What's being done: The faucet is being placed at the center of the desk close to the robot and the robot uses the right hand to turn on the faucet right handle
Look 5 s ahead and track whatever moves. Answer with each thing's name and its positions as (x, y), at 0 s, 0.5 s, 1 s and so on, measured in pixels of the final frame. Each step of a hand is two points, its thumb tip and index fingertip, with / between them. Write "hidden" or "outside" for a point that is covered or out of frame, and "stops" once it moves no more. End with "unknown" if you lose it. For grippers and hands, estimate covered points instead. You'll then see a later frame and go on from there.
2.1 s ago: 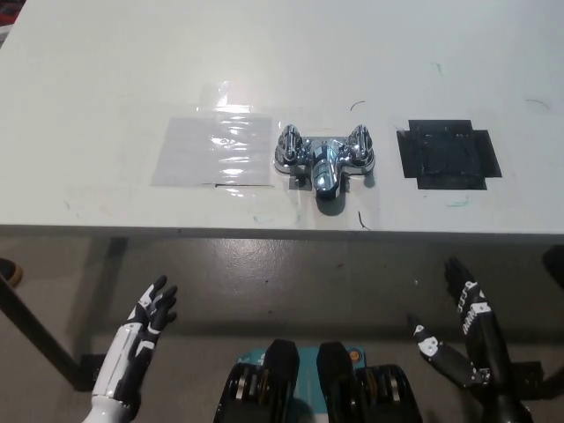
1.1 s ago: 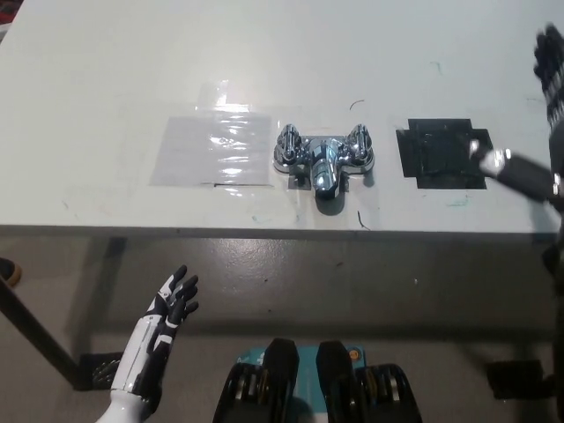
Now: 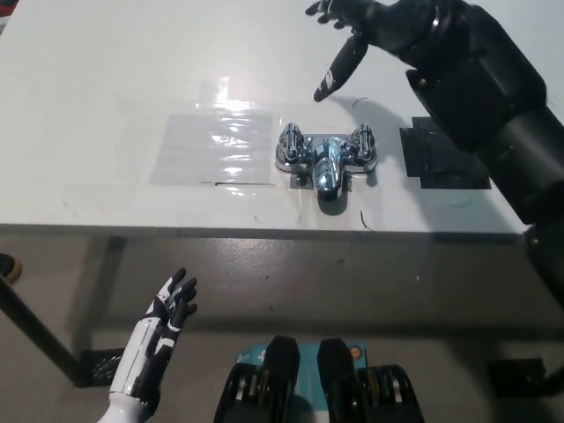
chrome faucet lever handle: (360, 143) (360, 143) (360, 143) (360, 143) (360, 143) (361, 143) (361, 143) (366, 143) (372, 141) (376, 135) (378, 129)
left robot hand: (195, 307)/(183, 270) (193, 308)/(182, 270) (193, 306)/(182, 269) (193, 306)/(182, 269) (193, 305)/(183, 268) (193, 302)/(183, 265) (193, 300)/(183, 263) (193, 299)/(183, 262) (193, 297)/(183, 260) stops
right robot hand: (316, 99)/(307, 12) (342, 123)/(336, 49) (341, 132)/(338, 63) (351, 140)/(349, 69) (354, 145)/(350, 78) (355, 149)/(343, 89) (352, 154)/(352, 96) (361, 152)/(371, 100) (372, 157)/(385, 110) (378, 146)/(392, 94) (380, 137)/(402, 81)

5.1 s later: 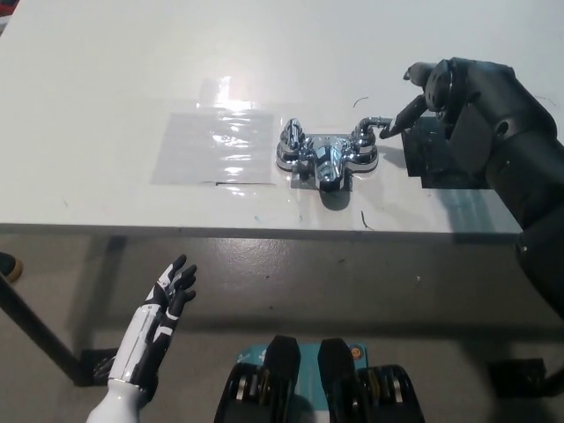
left robot hand: (194, 293)/(184, 256) (194, 293)/(184, 256) (194, 293)/(184, 256) (194, 296)/(185, 259) (197, 294)/(188, 257) (201, 275)/(192, 237) (202, 268)/(193, 230) (200, 282)/(190, 245) (197, 295)/(188, 258) (193, 307)/(184, 270) (192, 311)/(183, 274)
right robot hand: (381, 136)/(405, 78) (478, 118)/(486, 67) outside (511, 54)/(546, 6) (467, 110)/(482, 25) (454, 99)/(519, 15) (454, 229)/(534, 85) (426, 311)/(482, 222) (411, 341)/(459, 268) (403, 355)/(449, 280) (403, 354)/(447, 282)

